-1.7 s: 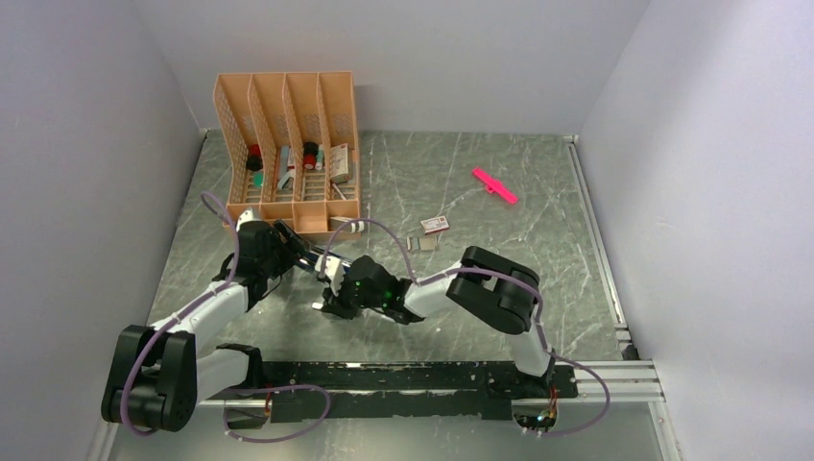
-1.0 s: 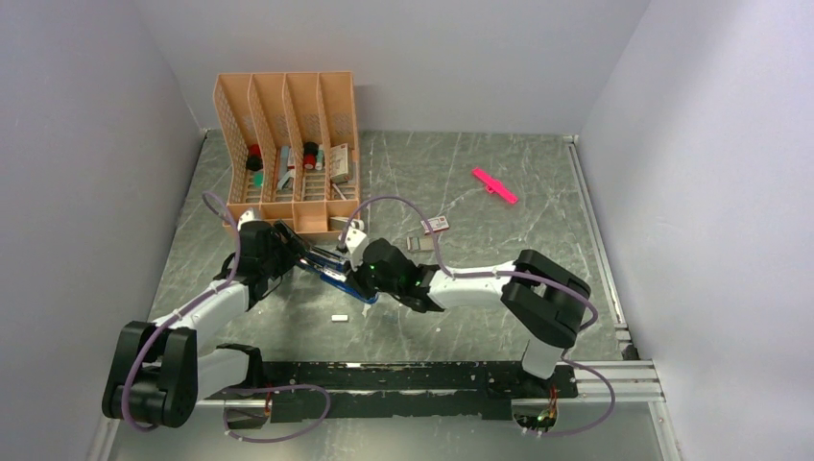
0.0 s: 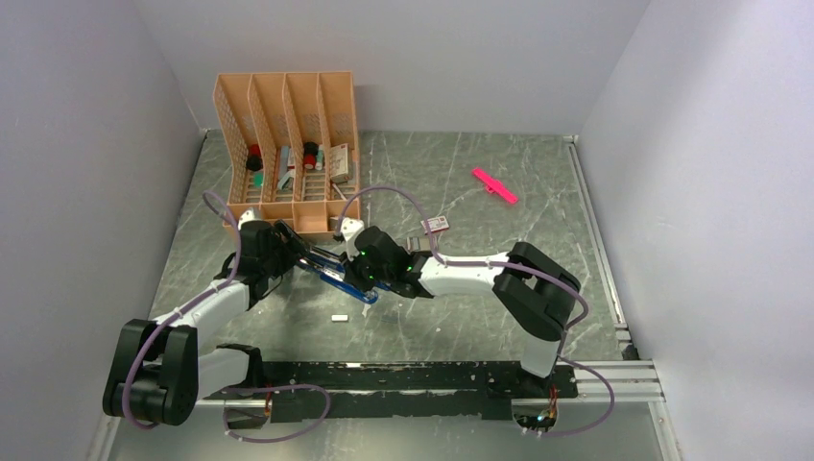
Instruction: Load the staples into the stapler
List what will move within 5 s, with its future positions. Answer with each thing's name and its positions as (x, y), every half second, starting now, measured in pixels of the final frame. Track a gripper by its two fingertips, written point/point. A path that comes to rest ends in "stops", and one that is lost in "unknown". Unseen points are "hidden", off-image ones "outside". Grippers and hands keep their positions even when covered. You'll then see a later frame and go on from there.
robot's right gripper: (346, 278)/(349, 276) (347, 280)/(349, 277) (345, 279)/(347, 277) (345, 279)/(347, 276) (346, 279)/(348, 277) (346, 280)/(349, 276) (346, 281)/(351, 275) (341, 275)/(344, 272) (342, 275)/(344, 273) (351, 279)/(352, 277) (361, 282)/(365, 277)

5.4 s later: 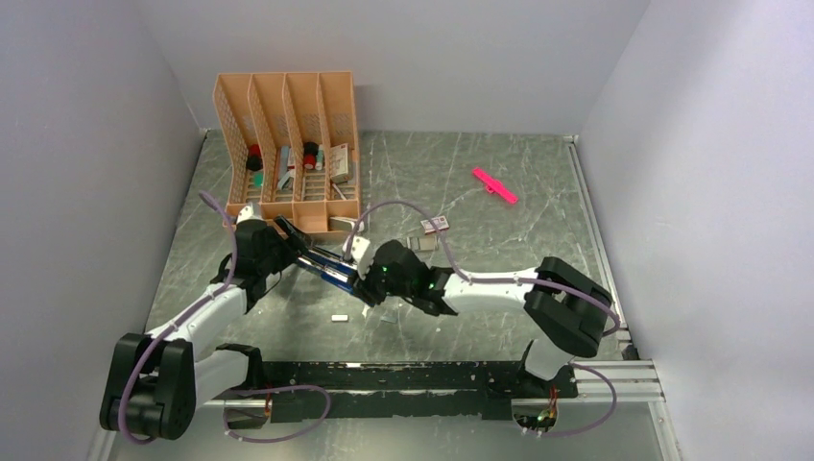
silver staple strip: (340, 318) (340, 318) (340, 318) (340, 318) (340, 318) (340, 318) (340, 318) (341, 311) (345, 298) (348, 286) (351, 273)
robot's right gripper: (350, 291)/(356, 281) (345, 323)/(348, 308) (343, 326)/(346, 310) (339, 321)/(340, 312) (340, 323)/(341, 314) (341, 322)/(342, 316) (341, 322)/(342, 317) (342, 322)/(342, 317) (342, 323)/(343, 318) (346, 325)/(346, 322) (343, 293)/(344, 289)

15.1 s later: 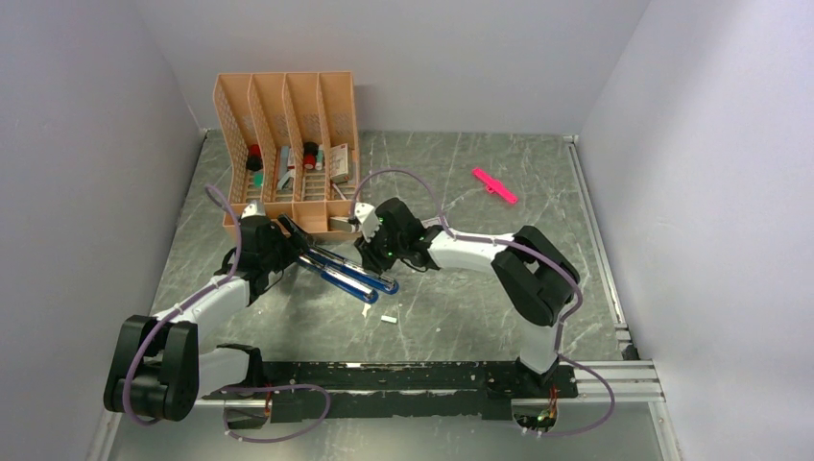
robot's right gripper: (364, 266)/(369, 259) (369, 264)/(374, 257) (381, 270)/(389, 262) (376, 269)/(383, 261) (379, 274)/(385, 268) (380, 275)/(383, 272) (381, 273)/(383, 271) (383, 261)/(385, 260) (374, 264)/(377, 262) (370, 268)/(372, 265) (370, 271)/(372, 268)

